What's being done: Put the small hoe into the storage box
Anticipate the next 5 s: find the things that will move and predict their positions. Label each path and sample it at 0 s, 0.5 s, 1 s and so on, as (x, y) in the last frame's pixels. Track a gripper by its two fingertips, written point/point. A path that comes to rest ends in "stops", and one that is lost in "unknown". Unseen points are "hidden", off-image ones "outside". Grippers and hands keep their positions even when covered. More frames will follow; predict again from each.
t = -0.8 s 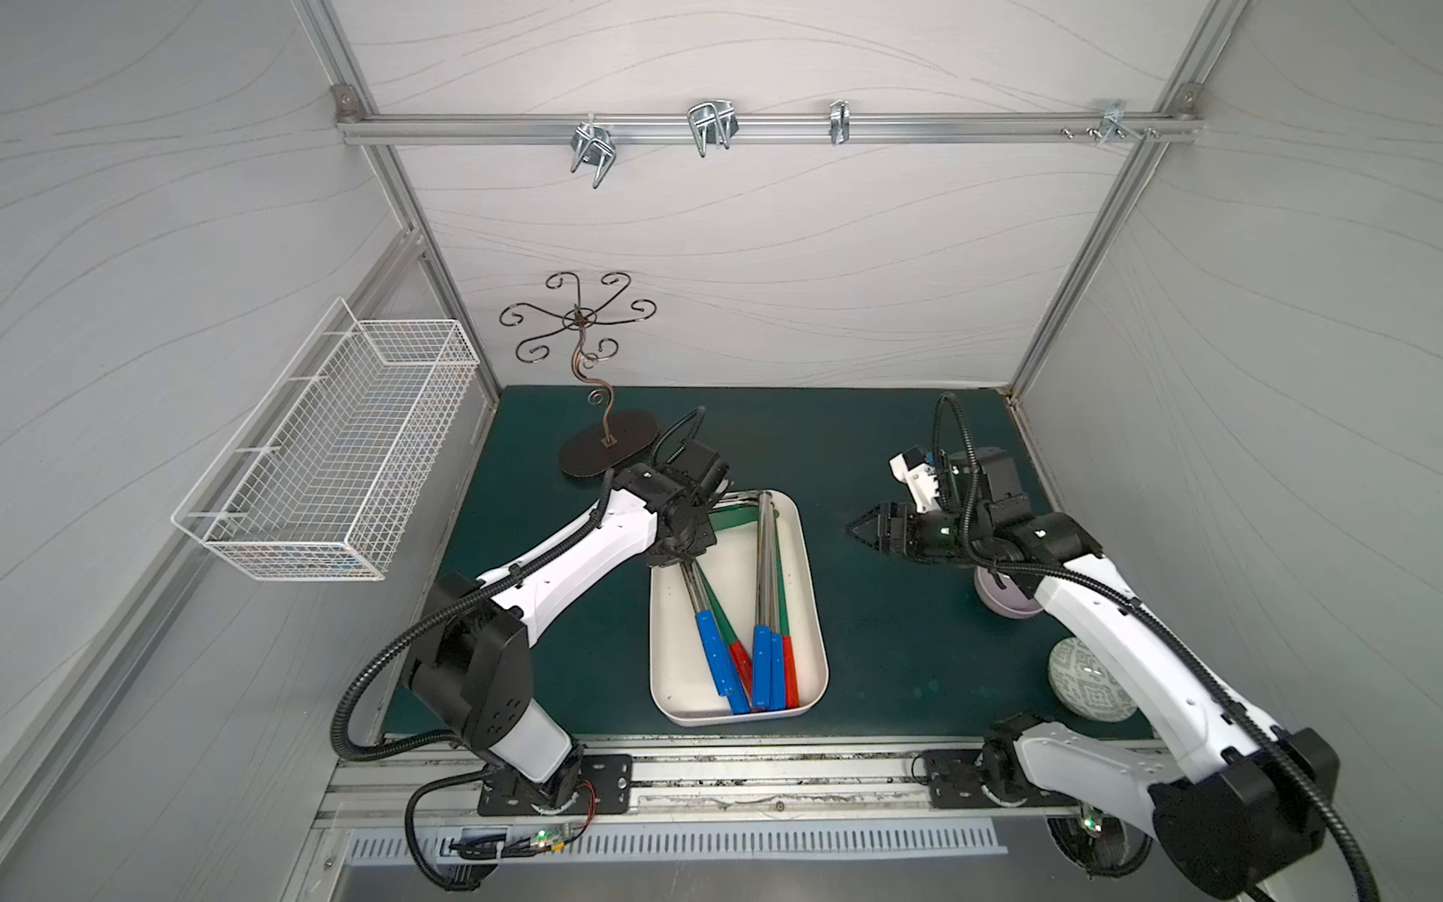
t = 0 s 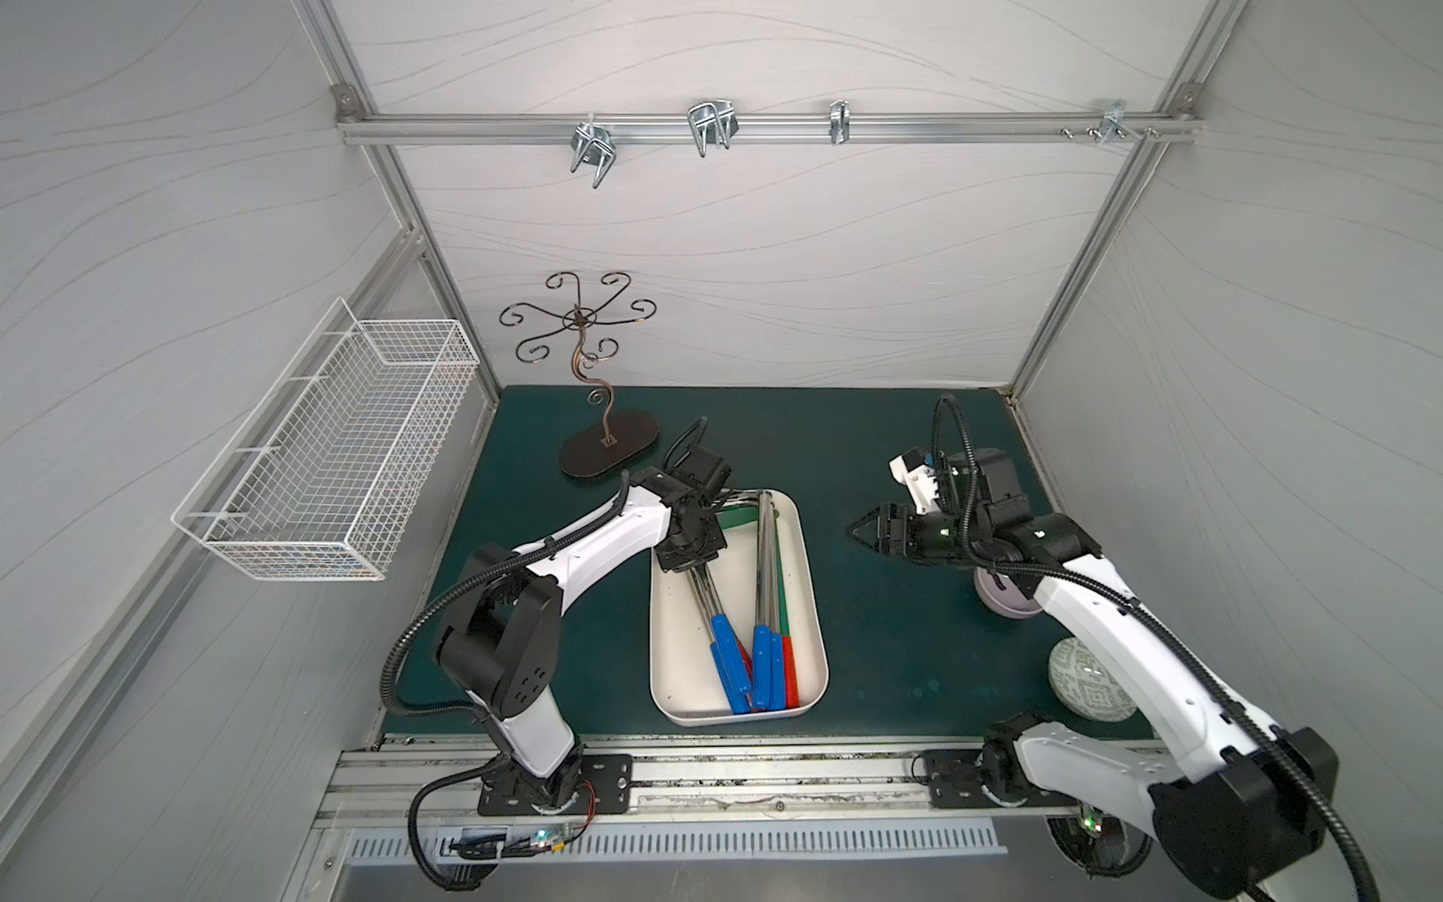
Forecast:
robot's left gripper: (694, 559)/(703, 555) (690, 567)/(699, 563) (677, 572)/(700, 563) (672, 536)/(695, 527) (682, 545)/(691, 541) (682, 548)/(694, 543) (666, 526)/(697, 513) (571, 527)/(607, 508) (519, 554)/(554, 528) (514, 542)/(549, 518) (506, 538)/(540, 516)
robot's right gripper: (846, 532)/(874, 539) (845, 533)/(872, 540) (845, 533)/(872, 540) (845, 534)/(872, 541) (846, 536)/(873, 543) (846, 537)/(873, 544) (846, 539)/(873, 546) (880, 488)/(926, 495) (920, 518)/(978, 527) (923, 508)/(977, 510) (917, 511)/(966, 512)

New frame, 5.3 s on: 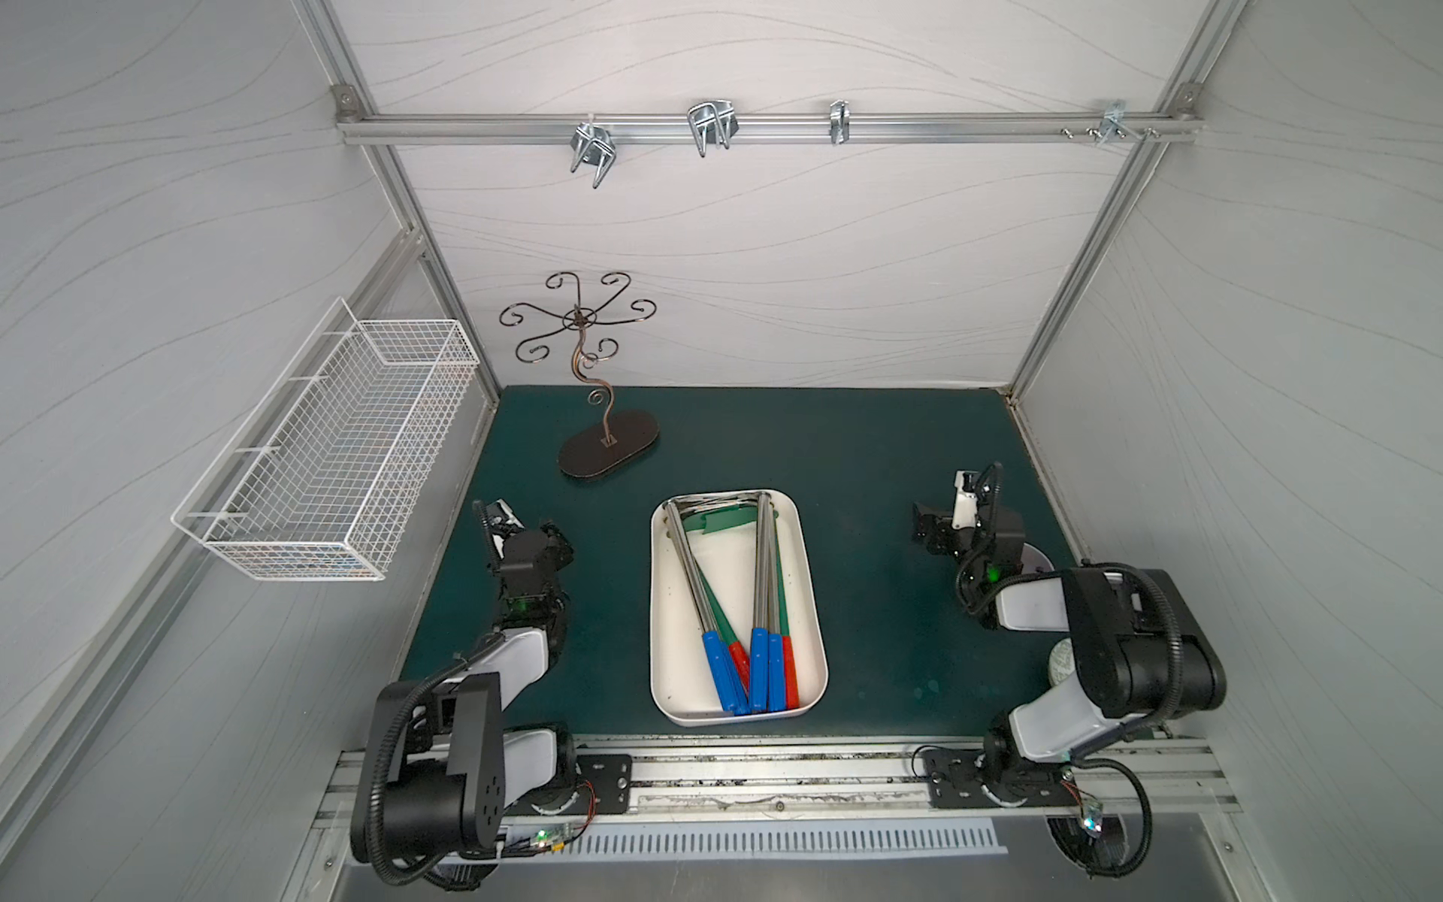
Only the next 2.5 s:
robot's left gripper: (509, 540)/(542, 520) (524, 542)/(565, 523) (558, 520)/(609, 512) stops

